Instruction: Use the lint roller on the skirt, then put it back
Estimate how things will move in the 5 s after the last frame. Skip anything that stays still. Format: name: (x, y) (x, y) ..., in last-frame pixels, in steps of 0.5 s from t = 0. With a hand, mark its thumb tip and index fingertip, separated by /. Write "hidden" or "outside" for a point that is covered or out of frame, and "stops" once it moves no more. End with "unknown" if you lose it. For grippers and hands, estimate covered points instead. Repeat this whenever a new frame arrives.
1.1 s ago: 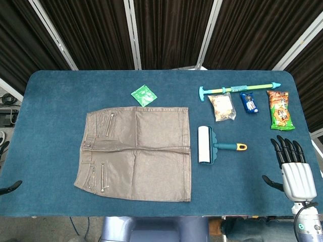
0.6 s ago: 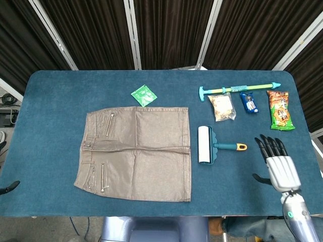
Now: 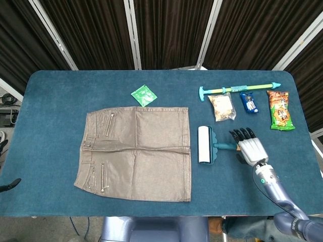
teal lint roller: (214, 145) (214, 145) (213, 144) (205, 144) (184, 155) (157, 174) (155, 176) (173, 161) (176, 160) (161, 175) (167, 171)
right robot hand: (237, 155)/(230, 132) (230, 153)/(221, 131) (227, 151)/(220, 136) (221, 149)/(214, 136) (201, 156)/(191, 144) (170, 168)/(161, 161) (166, 169)/(158, 163) (185, 156)/(177, 148) (187, 155)/(180, 148) (170, 169)/(163, 162) (177, 165)/(169, 158)

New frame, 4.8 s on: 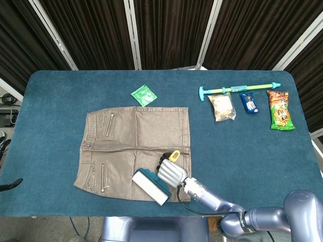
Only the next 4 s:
teal lint roller: (156, 180) (184, 156) (178, 163) (163, 177) (181, 164) (211, 148) (222, 144) stops
left robot hand: (23, 179)/(11, 140) (24, 179)/(13, 140) (25, 179)/(14, 140) (25, 179)/(14, 141) (26, 180)/(15, 141) (28, 180)/(18, 142) (29, 181)/(19, 143) (26, 182)/(15, 142) (24, 182)/(12, 142)
right robot hand: (165, 173)/(157, 167) (194, 151)/(187, 144) (189, 158)/(181, 150) (173, 171)/(165, 163) (190, 159)/(183, 151) (223, 146)/(216, 137) (229, 147)/(224, 126) (246, 156)/(242, 127) (256, 162)/(253, 128)

